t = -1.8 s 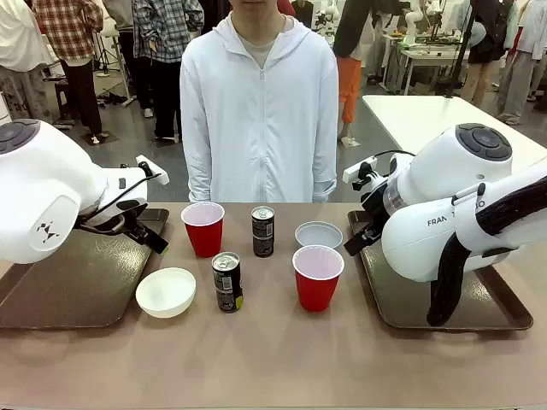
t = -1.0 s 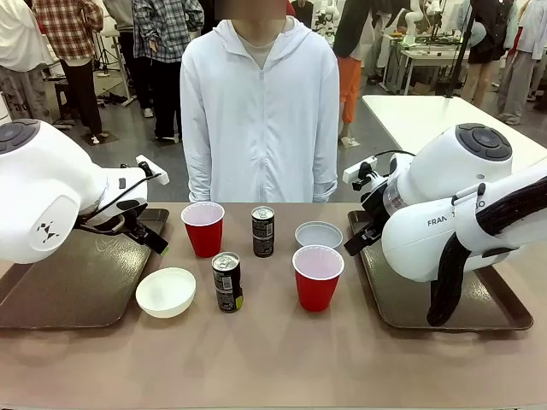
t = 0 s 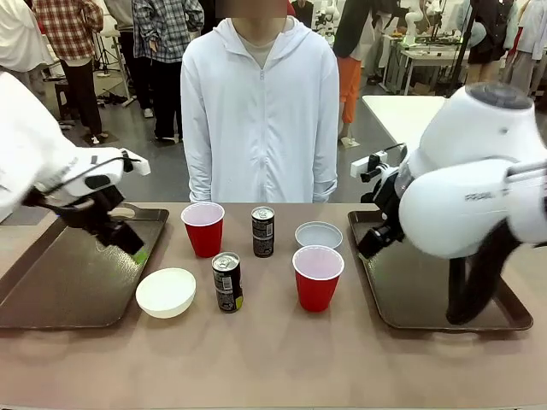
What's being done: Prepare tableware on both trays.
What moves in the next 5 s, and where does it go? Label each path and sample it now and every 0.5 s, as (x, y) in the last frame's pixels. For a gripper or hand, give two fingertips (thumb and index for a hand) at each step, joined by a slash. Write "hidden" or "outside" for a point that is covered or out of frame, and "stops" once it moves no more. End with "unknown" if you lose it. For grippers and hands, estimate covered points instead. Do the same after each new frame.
black soda can: (262, 231) (262, 231) (262, 231) (262, 231) (262, 231) (262, 231) (262, 231) (262, 231) (261, 224) (258, 186) (253, 92)
hand on the right: outside outside outside outside outside outside outside (261, 206)/(276, 207) (247, 221)/(263, 227) (245, 181)/(256, 190) (241, 99)/(246, 93)
robot's left gripper: (142, 259)/(113, 243) (90, 275)/(61, 260) (92, 272)/(64, 260) (41, 199)/(30, 224) outside outside outside outside outside (71, 226)/(26, 229) (141, 286)/(97, 279)
robot's right gripper: (394, 239)/(362, 258) (430, 279)/(391, 295) (432, 279)/(394, 292) (504, 247)/(484, 222) (544, 265)/(541, 231) outside outside stops

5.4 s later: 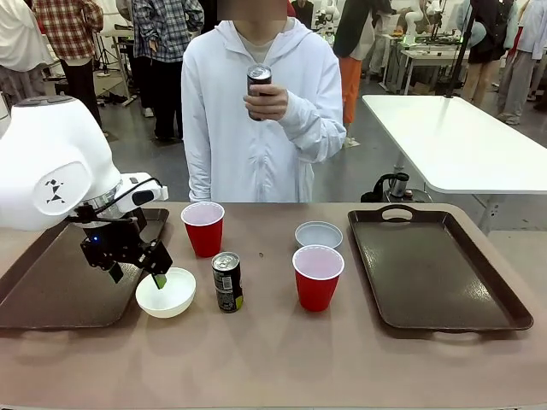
black soda can: (259, 92) (356, 158) (392, 184) (428, 209) (435, 214) stops
white bowl: (166, 292) (166, 292) (167, 293) (168, 293) (172, 294) (173, 291) (164, 280) (152, 271) (138, 253) (111, 228) (88, 235)
hand on the right: (245, 97)/(250, 88) (343, 150)/(359, 148) (381, 169)/(395, 163) (419, 187)/(431, 179) outside outside outside outside outside outside outside
robot's left gripper: (160, 286)/(120, 280) (165, 286)/(127, 282) (171, 282)/(137, 279) (166, 285)/(146, 284) (158, 285)/(153, 285) (153, 284)/(152, 284) (146, 281)/(145, 281) (122, 261)/(121, 261) (121, 256)/(120, 256) (81, 220)/(80, 220) (49, 224)/(47, 224)

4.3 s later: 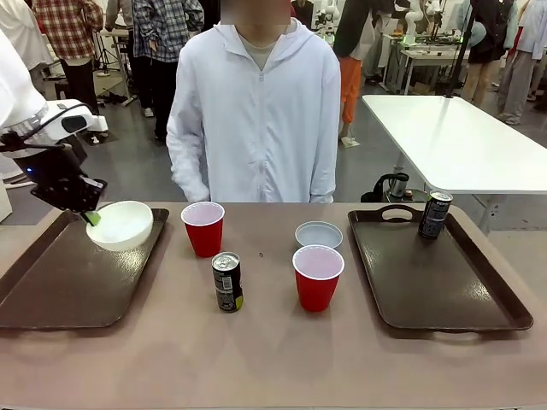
red plastic cup: (203, 229) (204, 229) (204, 230) (189, 217) (85, 223) stops
white bowl: (120, 225) (97, 232) (74, 239) (56, 252) (35, 293) (39, 288) stops
hand on the left: outside outside (220, 228)/(187, 242) (206, 214)/(172, 227) (108, 217)/(67, 229) (91, 188)/(76, 194) (109, 198)/(104, 199) outside outside outside outside
robot's left gripper: (99, 225)/(98, 225) (57, 223)/(55, 222) (48, 236)/(47, 236) (29, 249)/(28, 249) (2, 289)/(1, 289) (15, 282)/(3, 282) (37, 276)/outside (52, 257)/(4, 257) (49, 244)/outside (51, 249)/outside (48, 228)/(7, 240)
robot's right gripper: outside outside outside outside outside outside outside outside outside outside outside/(544, 228)

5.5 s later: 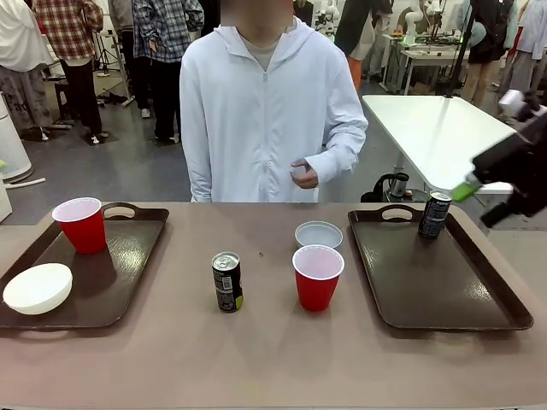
red plastic cup: (318, 278) (318, 278) (318, 278) (291, 146) (248, 56) (250, 67) (305, 172) (344, 194) (382, 216) (421, 237) (421, 237)
hand on the right: (291, 165)/(291, 175) (300, 235)/(350, 263) (301, 250)/(343, 272) (275, 156)/(311, 169) (274, 57)/(232, 74) (277, 67)/(235, 85) (289, 167)/(315, 178) outside outside outside outside
robot's right gripper: (482, 223)/(451, 198) (419, 193)/(381, 179) (408, 197)/(370, 188) (410, 202)/(373, 193) (382, 226)/(347, 224) (369, 230)/(336, 235) (407, 243)/(369, 242) (439, 262)/(399, 258) (439, 259)/(399, 255) (431, 247)/(390, 245) (390, 193)/(349, 196)

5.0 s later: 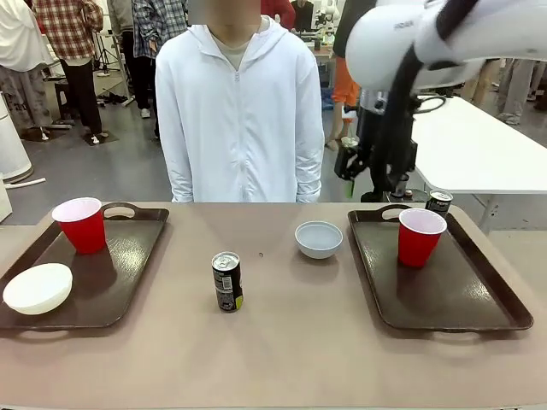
black and lime soda can: (227, 282) (227, 282) (227, 282) (227, 282) (227, 282) (227, 282) (227, 271) (228, 203) (224, 102) (192, 132) (129, 217)
blue-grey bowl: (319, 240) (319, 240) (319, 240) (319, 240) (319, 240) (319, 240) (319, 240) (318, 239) (323, 236) (353, 246) (399, 272)
hand on the left: outside outside outside outside (213, 192)/(208, 200) (218, 235)/(203, 250) (242, 260)/(215, 280) (231, 189)/(224, 211) (211, 91)/(240, 106) (189, 120)/(197, 135) (139, 208)/(118, 220)
robot's right gripper: (390, 193)/(349, 196) (374, 180)/(335, 181) (368, 187)/(330, 187) (349, 213)/(313, 213) (353, 224)/(318, 223) (350, 230)/(316, 231) (337, 239)/(334, 239) (340, 238)/(333, 238) (341, 227)/(340, 227) (378, 233)/(376, 233) (428, 272)/(427, 272)

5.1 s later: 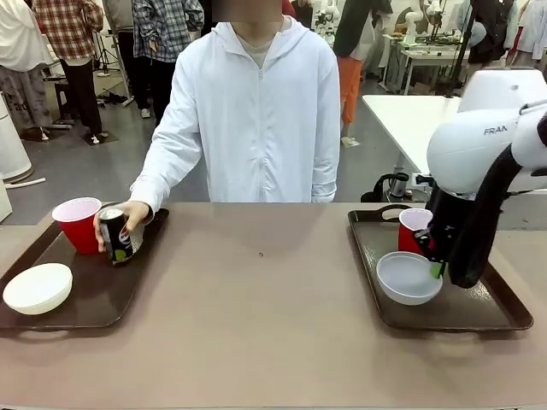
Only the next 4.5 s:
blue-grey bowl: (409, 278) (415, 280) (409, 287) stops
hand on the left: (128, 229)/(100, 240) (145, 194)/(135, 199) outside outside outside outside outside outside outside outside
robot's right gripper: (437, 276)/(435, 276) (443, 278)/(442, 278) (441, 283)/(427, 283) (443, 278)/(420, 279) (475, 256)/(429, 258) (492, 248)/(442, 253) (492, 251)/(442, 255) (485, 247)/(436, 243) (480, 235)/(461, 199) (485, 254)/(480, 215)

